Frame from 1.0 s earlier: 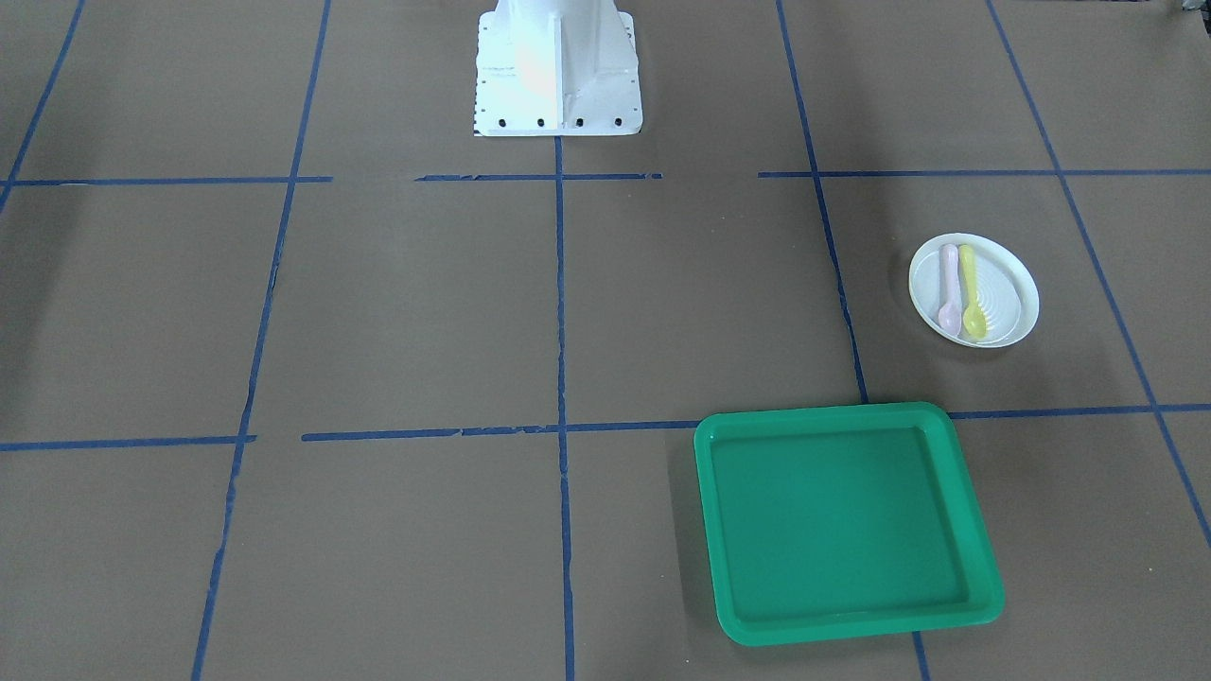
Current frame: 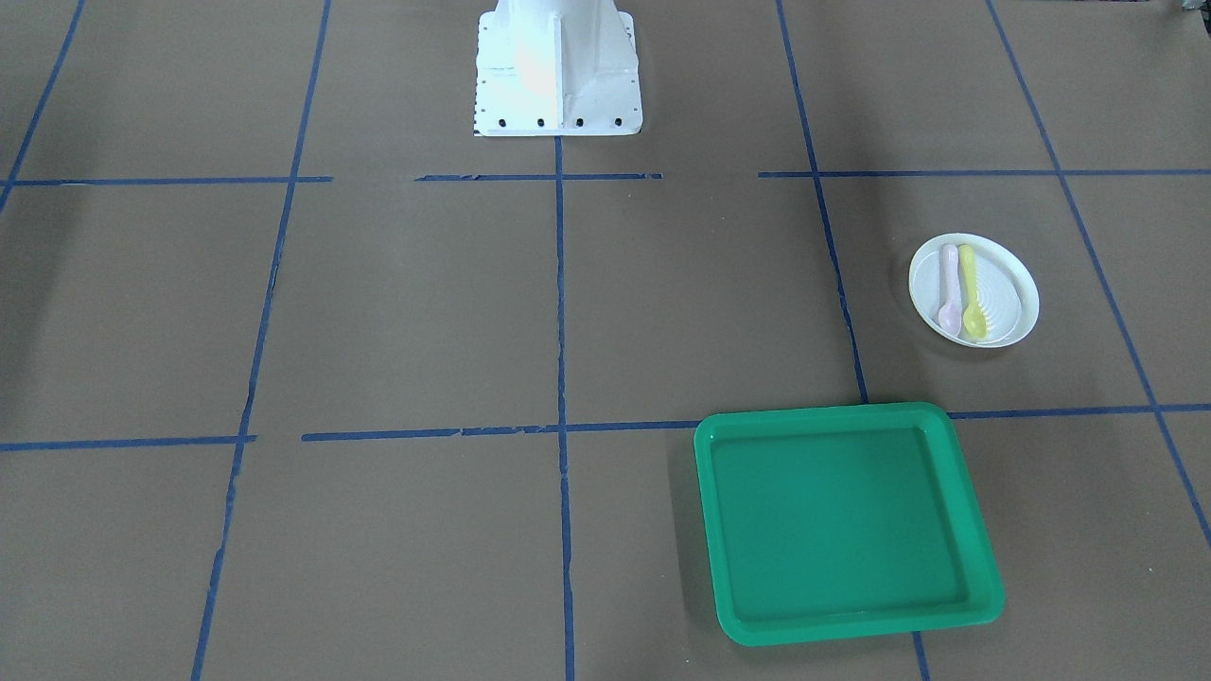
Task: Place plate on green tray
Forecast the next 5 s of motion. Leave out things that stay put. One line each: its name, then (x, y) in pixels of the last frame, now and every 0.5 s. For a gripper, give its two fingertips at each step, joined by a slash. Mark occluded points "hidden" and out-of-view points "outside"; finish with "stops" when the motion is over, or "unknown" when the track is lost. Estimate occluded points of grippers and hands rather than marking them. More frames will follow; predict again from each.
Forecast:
white plate: (973, 289) (973, 289) (973, 289) (969, 288) (953, 281) (936, 296) (905, 356) (860, 448) (826, 515) stops
pink plastic spoon: (950, 291) (950, 291) (950, 291) (945, 290) (927, 284) (910, 300) (879, 361) (833, 455) (800, 522) stops
yellow plastic spoon: (973, 293) (973, 293) (973, 293) (968, 292) (951, 286) (936, 301) (907, 360) (860, 452) (826, 519) stops
black robot gripper: outside (1131, 254)/(1142, 233) (1058, 276)/(1070, 275) (1003, 290)/(1014, 303) (1001, 279)/(1008, 288) (994, 290)/(998, 299) (965, 344)/(969, 354) (919, 427)/(924, 436) (903, 468)/(909, 478) (968, 404)/(974, 414) (1033, 339)/(1039, 350)

